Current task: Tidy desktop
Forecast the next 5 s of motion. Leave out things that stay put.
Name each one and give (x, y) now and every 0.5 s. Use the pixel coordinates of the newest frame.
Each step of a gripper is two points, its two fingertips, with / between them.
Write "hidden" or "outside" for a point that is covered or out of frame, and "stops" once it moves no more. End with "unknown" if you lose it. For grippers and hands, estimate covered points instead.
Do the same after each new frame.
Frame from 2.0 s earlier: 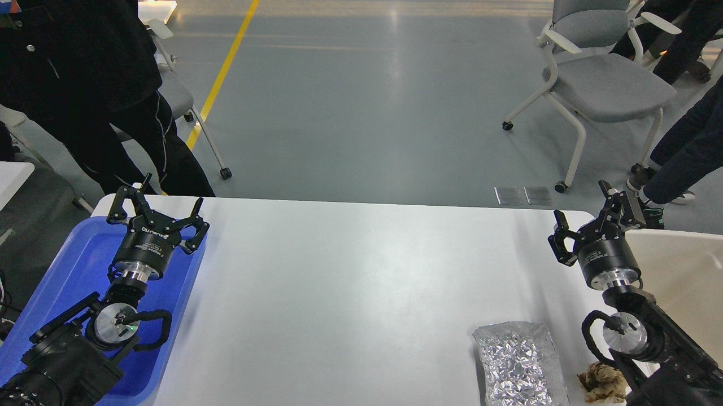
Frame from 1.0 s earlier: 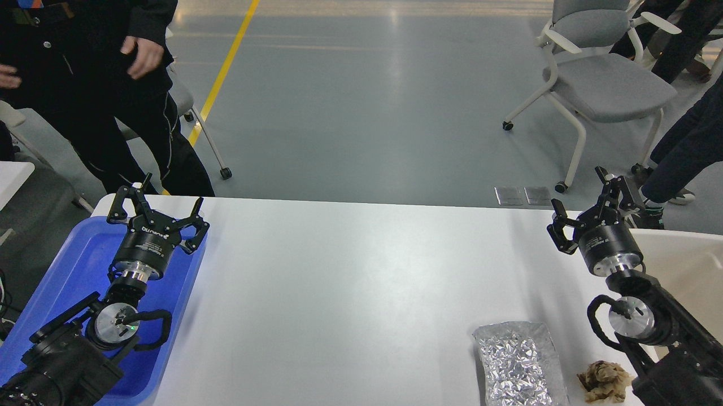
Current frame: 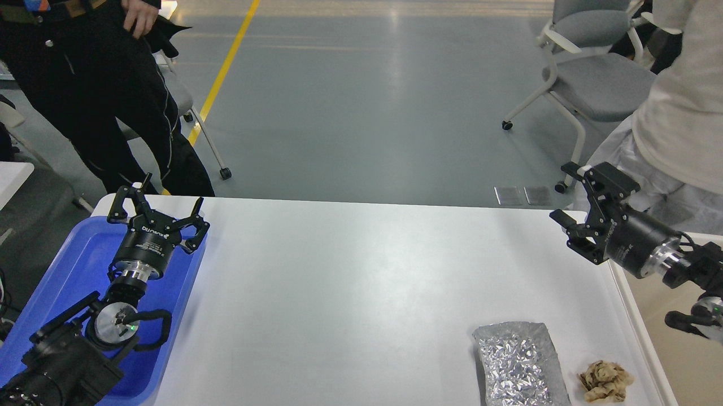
crumpled aluminum foil tray: (521, 370) (521, 370) (521, 370) (521, 370) (522, 370) (529, 374) (531, 373) (537, 357) (560, 318) (581, 271) (593, 228)
robot's right gripper: (566, 163)/(556, 205) (515, 248)/(539, 267) (518, 312)/(554, 304) (530, 341)/(566, 330) (538, 353)/(559, 347) (546, 356)/(546, 356) (541, 355)/(541, 355) (543, 336)/(543, 336) (572, 278)/(572, 278) (593, 229)/(593, 229) (604, 191)/(604, 191)

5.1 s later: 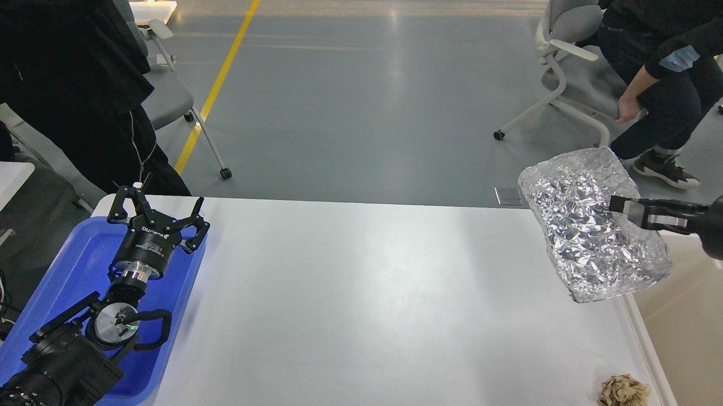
crumpled aluminum foil tray: (594, 223) (650, 178) (716, 174) (722, 242) (721, 301) (717, 320) (715, 327) hidden hidden hidden hidden
robot's right gripper: (607, 189)/(607, 189) (682, 157)/(682, 157) outside outside outside outside outside outside outside outside (697, 221)/(650, 248)

